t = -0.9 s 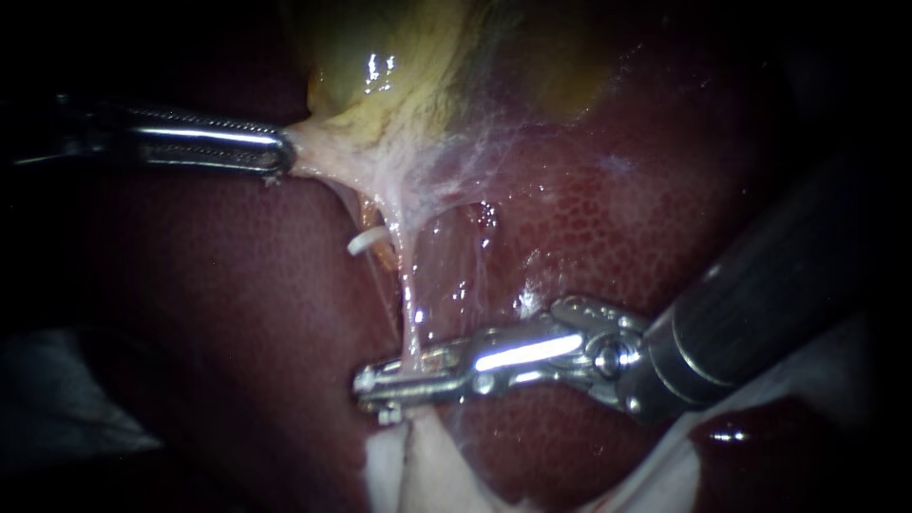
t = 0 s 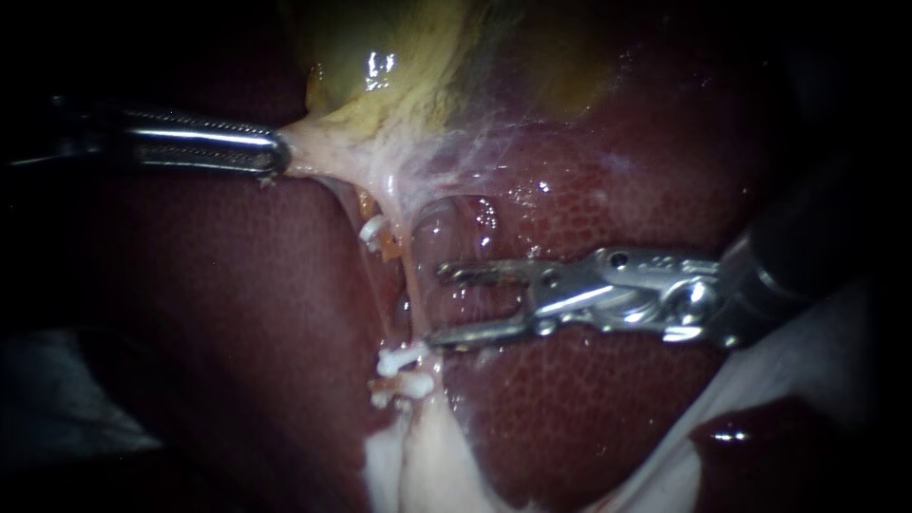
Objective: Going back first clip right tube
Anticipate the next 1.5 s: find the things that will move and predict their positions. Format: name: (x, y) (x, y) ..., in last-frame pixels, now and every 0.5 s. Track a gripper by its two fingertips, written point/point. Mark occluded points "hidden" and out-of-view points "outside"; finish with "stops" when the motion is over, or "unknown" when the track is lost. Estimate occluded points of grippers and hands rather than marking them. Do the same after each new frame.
white surgical clip: (419, 351) (420, 350) (427, 354) (442, 362)
left gripper: (288, 145)/(285, 167) (284, 146)/(281, 167) (302, 150)/(299, 171) (341, 165)/(336, 182)
right gripper: (437, 272)/(428, 342) (530, 243)/(527, 332) (573, 235)/(569, 326) (580, 235)/(574, 326)

